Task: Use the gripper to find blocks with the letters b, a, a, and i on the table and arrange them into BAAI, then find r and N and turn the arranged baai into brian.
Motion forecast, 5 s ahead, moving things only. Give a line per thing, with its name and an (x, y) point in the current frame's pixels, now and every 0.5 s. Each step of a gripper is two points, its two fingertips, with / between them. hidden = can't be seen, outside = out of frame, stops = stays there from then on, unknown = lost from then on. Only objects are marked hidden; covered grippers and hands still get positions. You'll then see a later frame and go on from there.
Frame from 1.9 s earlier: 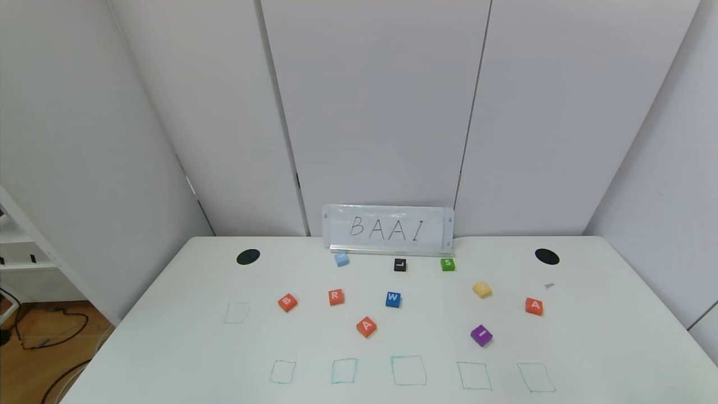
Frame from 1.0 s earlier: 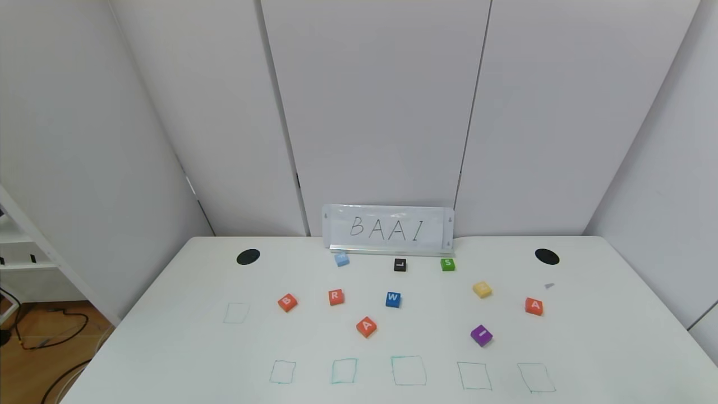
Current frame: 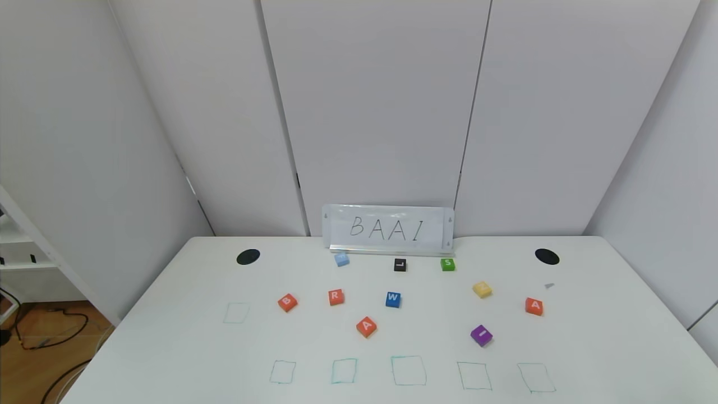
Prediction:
robot's left gripper: outside outside outside (12, 307)/(100, 321) (82, 261)/(161, 265) (141, 257)/(208, 257) (153, 271)/(220, 270) (178, 282)/(243, 259) (213, 285)/(269, 256) (237, 293)/(286, 264) (252, 308)/(298, 280)
robot's right gripper: outside outside outside outside (656, 256)/outside (614, 256)/(681, 247) (615, 256)/(682, 247) (621, 253)/(689, 244) stops

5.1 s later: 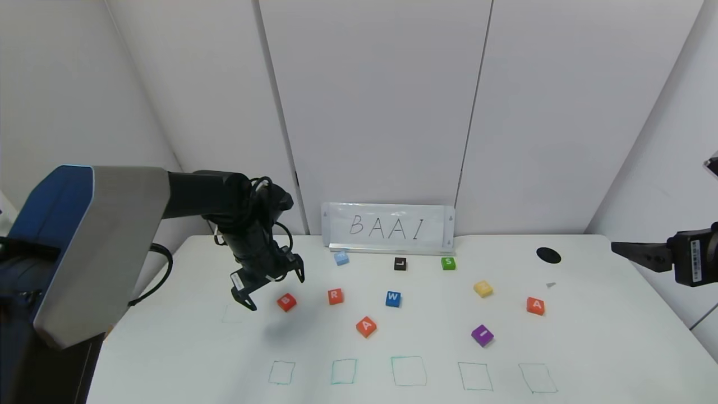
red letter B block: (287, 303) (287, 303) (287, 303) (287, 303) (287, 303) (287, 303) (286, 303) (285, 303) (285, 302) (278, 317) (271, 340)
robot's left gripper: (254, 309)/(299, 281) (260, 315)/(302, 289) (259, 317)/(301, 291) (260, 320)/(301, 293) (261, 319)/(301, 290) (262, 321)/(301, 292) (274, 312)/(292, 299) (279, 309)/(290, 301) (279, 308)/(291, 301) (270, 323)/(284, 318) (263, 345)/(278, 343)

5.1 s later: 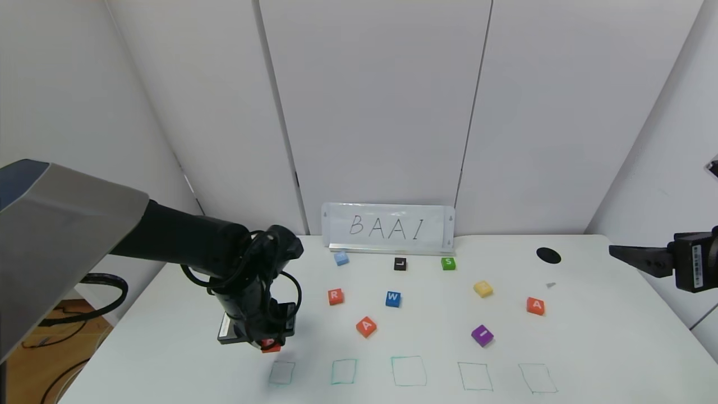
red letter B block: (270, 343) (270, 352) (274, 364) (277, 372) stops
robot's left gripper: (261, 348)/(277, 346) (263, 356)/(278, 355) (263, 371)/(278, 371) (267, 379)/(283, 379) (268, 378)/(283, 379) (273, 374)/(288, 374) (272, 377)/(287, 377) (261, 374)/(300, 374) (259, 358)/(307, 357) (266, 331)/(318, 330) (287, 311)/(338, 320)
robot's right gripper: (621, 255)/(688, 244) (620, 256)/(687, 245) (614, 260)/(680, 248) (612, 262)/(678, 250) (613, 262)/(679, 250) (613, 262)/(679, 250) (611, 265)/(676, 251) (610, 265)/(676, 252) (608, 268)/(673, 254) (610, 267)/(676, 253) (605, 273)/(670, 257)

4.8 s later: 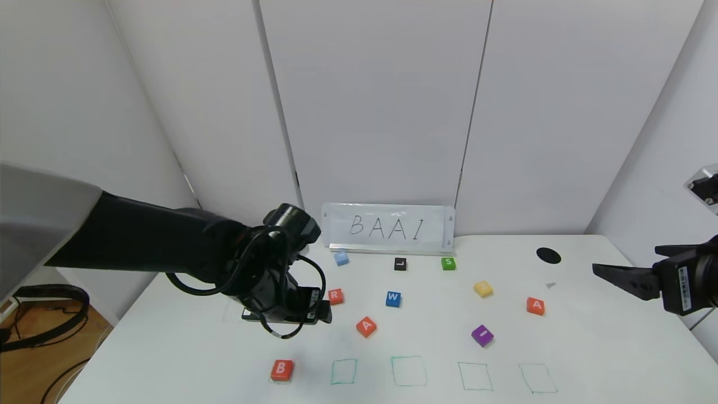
robot's left gripper: (275, 319)/(327, 321) (301, 306)/(347, 324) (321, 297)/(357, 326) (339, 301)/(372, 331) (345, 311)/(377, 342) (350, 309)/(381, 340) (354, 310)/(383, 342) (357, 315)/(377, 338) (363, 322)/(371, 331) (362, 320)/(370, 329) (343, 334)/(349, 346)
robot's right gripper: (604, 273)/(669, 257) (600, 278)/(664, 260) (594, 286)/(661, 265) (601, 285)/(669, 262) (604, 284)/(673, 261) (604, 286)/(672, 262) (604, 286)/(673, 262) (602, 289)/(670, 264) (600, 293)/(668, 267) (599, 294)/(667, 268) (596, 299)/(662, 272)

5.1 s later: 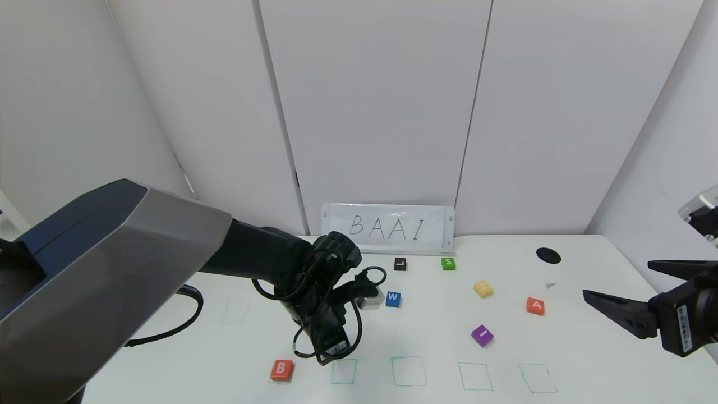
orange letter A block: hidden (327, 361) (335, 366) (342, 369) stops
robot's left gripper: (337, 343)/(342, 355) (332, 361)/(333, 376) (340, 364)/(340, 380) (347, 364)/(347, 380) (345, 367)/(345, 383) (346, 367)/(345, 383) (346, 368)/(345, 383) (346, 364)/(345, 389) (348, 345)/(347, 390) (353, 323)/(380, 361) (326, 295)/(377, 308)

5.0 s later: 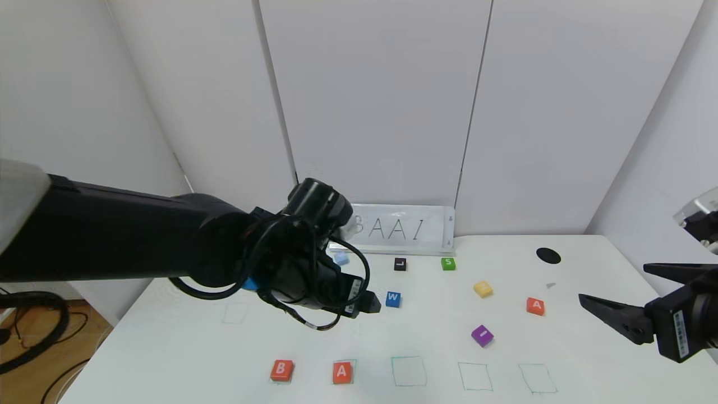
robot's left gripper: (326, 295)/(377, 308) (272, 261)/(330, 267) (245, 241)/(307, 243) (225, 232)/(288, 234) (225, 234)/(287, 237) (225, 234)/(287, 237) (224, 235)/(287, 240) (226, 236)/(288, 240) (227, 237)/(289, 242) (231, 241)/(293, 247) (232, 242)/(294, 248)
robot's right gripper: (590, 305)/(656, 276) (587, 297)/(658, 274) (570, 276)/(640, 272) (548, 291)/(611, 298) (533, 291)/(589, 301) (523, 299)/(574, 310) (516, 306)/(566, 318) (516, 305)/(565, 318) (521, 310)/(556, 319) (532, 313)/(546, 317) (533, 312)/(547, 316)

